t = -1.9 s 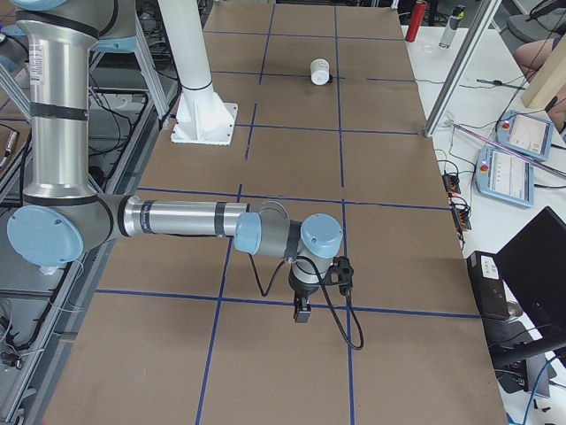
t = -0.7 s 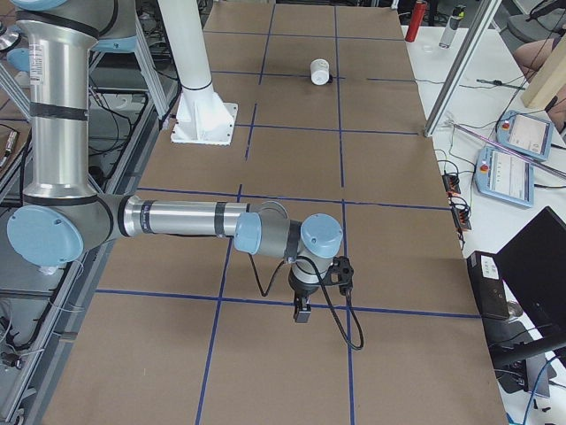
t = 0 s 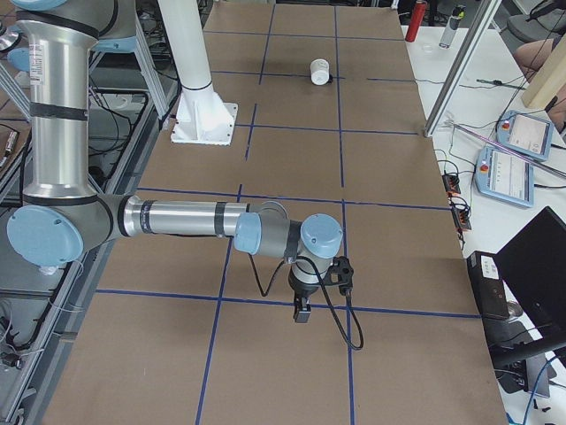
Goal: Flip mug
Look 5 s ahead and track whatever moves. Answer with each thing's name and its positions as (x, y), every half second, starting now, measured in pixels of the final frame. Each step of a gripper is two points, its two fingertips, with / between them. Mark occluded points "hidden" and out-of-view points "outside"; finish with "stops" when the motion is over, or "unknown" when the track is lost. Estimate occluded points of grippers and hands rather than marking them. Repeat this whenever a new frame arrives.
robot's left gripper: (323, 1)/(324, 4) (317, 11)/(320, 13) (316, 24)/(320, 24) (314, 37)/(319, 33) (314, 45)/(316, 39) (318, 58)/(319, 51) (318, 61)/(319, 54) (317, 64)/(318, 57) (318, 68)/(319, 60) (317, 71)/(318, 64) (317, 72)/(318, 69)

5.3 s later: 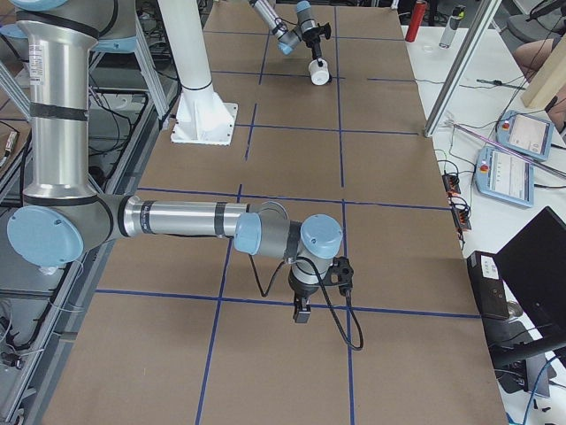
white mug: (319, 72) (320, 70) (320, 68) (322, 77) (324, 88) (322, 100) (313, 111) (308, 116) (305, 118) stops
robot's left gripper: (317, 72)/(317, 70) (317, 68)/(317, 67) (318, 66)/(318, 65) (327, 71)/(327, 70) (334, 87)/(335, 87) (320, 104)/(321, 104) (311, 119)/(311, 120) (309, 122)/(309, 123) (304, 125)/(305, 126) stops

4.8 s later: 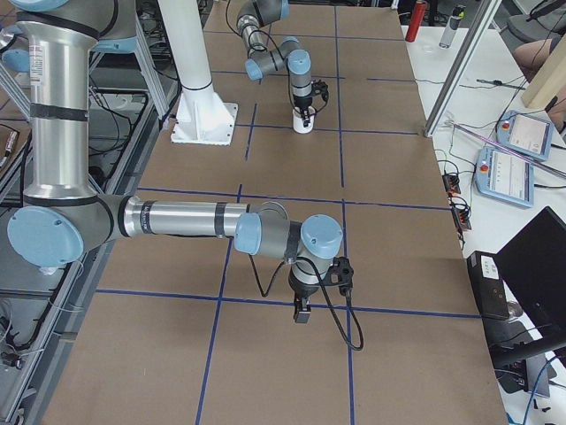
robot's left gripper: (302, 125)/(303, 128) (303, 113)/(307, 126) (315, 79)/(317, 91) (335, 40)/(335, 50) (340, 15)/(338, 25) outside/(321, 8) outside outside stops

